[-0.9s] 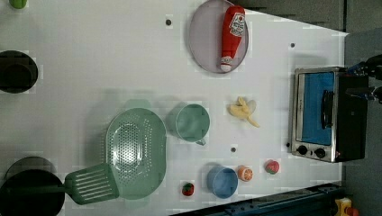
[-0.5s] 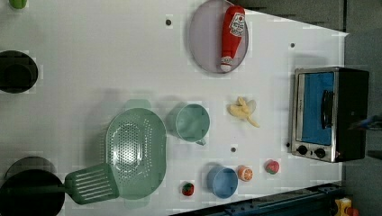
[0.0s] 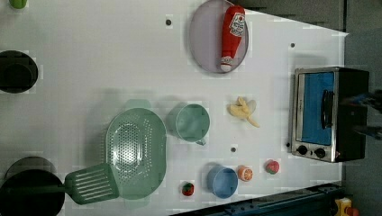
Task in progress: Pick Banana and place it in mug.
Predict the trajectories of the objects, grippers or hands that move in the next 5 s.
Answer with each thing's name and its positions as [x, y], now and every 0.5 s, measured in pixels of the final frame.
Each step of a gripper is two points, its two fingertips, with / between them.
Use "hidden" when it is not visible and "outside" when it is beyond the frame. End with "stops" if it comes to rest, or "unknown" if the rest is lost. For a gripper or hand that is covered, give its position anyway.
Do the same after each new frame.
peeled toy banana: [243, 111] [243, 111] [243, 111] [243, 111] [243, 108] [273, 111] [275, 116] [261, 120] [236, 125] [206, 125] [193, 125]
black robot gripper: [340, 102]/[353, 128] [296, 107]/[310, 126] [252, 112]/[267, 125] [239, 111]/[249, 117] [239, 109]/[245, 112] [270, 112]/[274, 114] [272, 118]/[276, 120] [257, 124]/[262, 126] [233, 131]/[238, 132] [204, 129]/[209, 131] [191, 127]/[196, 128]

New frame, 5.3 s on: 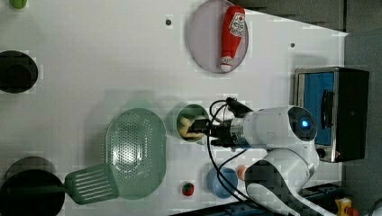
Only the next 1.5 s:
peeled toy banana: [190, 126] [187, 118] stops
black robot gripper: [187, 129]/[193, 129] [219, 112]/[244, 127] [334, 92]/[349, 121] [359, 99]/[370, 127]

